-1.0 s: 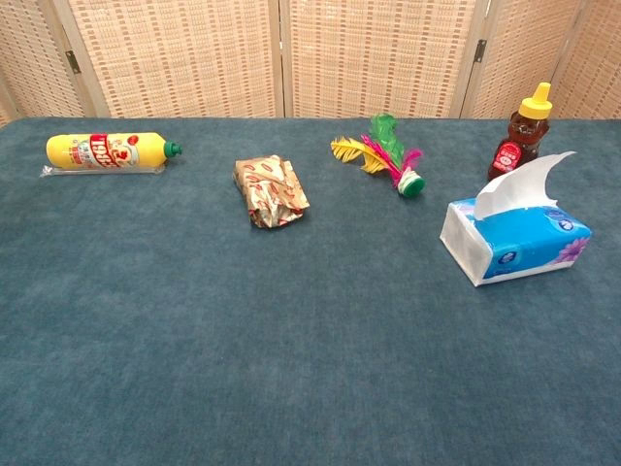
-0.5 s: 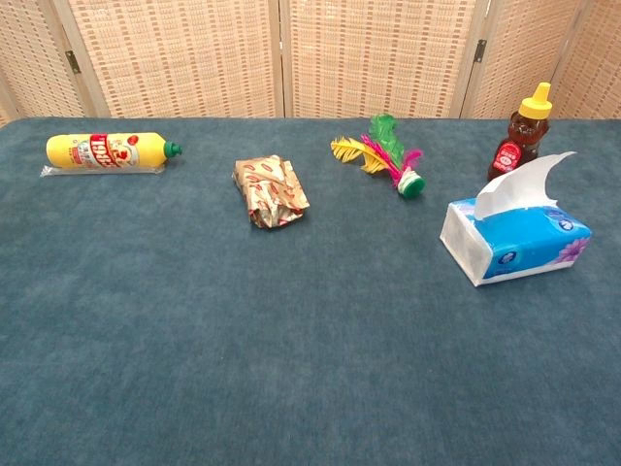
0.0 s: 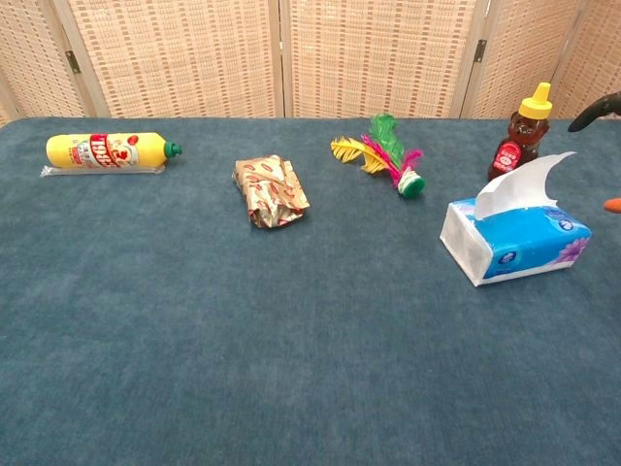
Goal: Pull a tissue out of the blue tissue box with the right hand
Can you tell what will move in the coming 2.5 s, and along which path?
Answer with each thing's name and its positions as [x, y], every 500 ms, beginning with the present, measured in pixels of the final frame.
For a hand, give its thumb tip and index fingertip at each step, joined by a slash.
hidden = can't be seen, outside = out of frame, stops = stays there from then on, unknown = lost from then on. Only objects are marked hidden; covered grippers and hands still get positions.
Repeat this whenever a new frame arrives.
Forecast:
white tissue: [518, 191] [516, 194] [534, 184] [570, 174] [586, 269] [615, 316]
right hand: [605, 206]/[571, 129] [539, 202]/[528, 161] [562, 164]/[562, 150] [606, 106]/[599, 87] outside outside

